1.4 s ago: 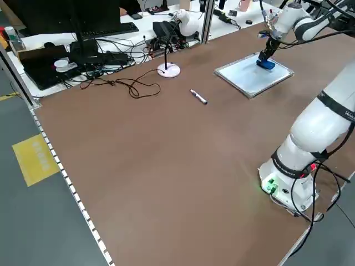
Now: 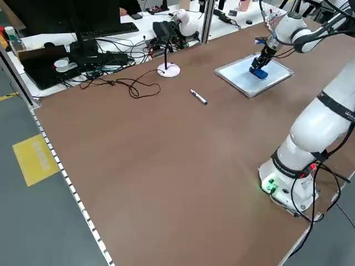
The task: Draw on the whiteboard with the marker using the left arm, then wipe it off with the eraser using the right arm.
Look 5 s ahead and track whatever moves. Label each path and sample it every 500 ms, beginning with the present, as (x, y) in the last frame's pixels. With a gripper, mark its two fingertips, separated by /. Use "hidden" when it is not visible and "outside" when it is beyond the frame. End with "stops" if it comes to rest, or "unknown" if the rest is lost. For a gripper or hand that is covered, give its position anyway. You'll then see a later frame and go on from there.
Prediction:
blue eraser: (258, 73) (257, 72) (256, 72) (266, 51) (276, 36) (286, 29) (294, 30) (301, 33) (300, 39) (298, 45) (298, 46)
robot's right gripper: (257, 70)/(251, 71) (254, 72)/(249, 73) (255, 69)/(249, 69) (262, 51)/(256, 52) (273, 34)/(268, 36) (282, 28)/(279, 31) (292, 24)/(289, 27) (298, 31)/(294, 34) (298, 35)/(295, 37) (295, 43)/(292, 45) (295, 44)/(292, 46)

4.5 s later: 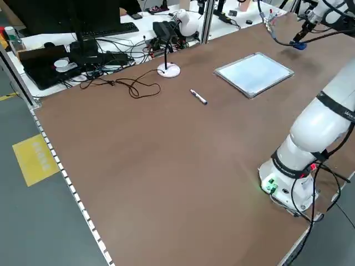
robot's left gripper: (218, 12)/(201, 14) (218, 12)/(201, 14) (218, 12)/(201, 14) (218, 12)/(201, 14) (218, 12)/(201, 14) (218, 12)/(201, 14) (218, 12)/(201, 14) (218, 11)/(201, 14) (219, 9)/(202, 12) (220, 8)/(204, 11) (220, 4)/(204, 7)
robot's right gripper: (295, 43)/(292, 45) (295, 44)/(292, 46) (295, 44)/(292, 46) (296, 44)/(292, 46) (297, 43)/(292, 45) (299, 41)/(293, 44) (303, 32)/(296, 36) (308, 13)/(301, 18) outside outside outside

